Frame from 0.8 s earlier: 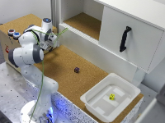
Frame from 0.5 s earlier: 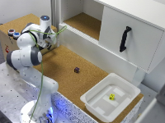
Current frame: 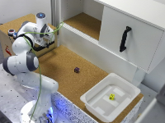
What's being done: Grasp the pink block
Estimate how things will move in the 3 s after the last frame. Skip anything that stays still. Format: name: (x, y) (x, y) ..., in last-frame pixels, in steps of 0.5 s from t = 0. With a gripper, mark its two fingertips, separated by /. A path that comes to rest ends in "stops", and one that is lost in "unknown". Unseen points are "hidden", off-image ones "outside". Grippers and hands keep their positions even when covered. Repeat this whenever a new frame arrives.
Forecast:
white robot gripper: (40, 50)/(37, 49) (39, 45)/(36, 45) (35, 37)/(32, 37) (32, 35)/(29, 36) (31, 34)/(29, 35) stops

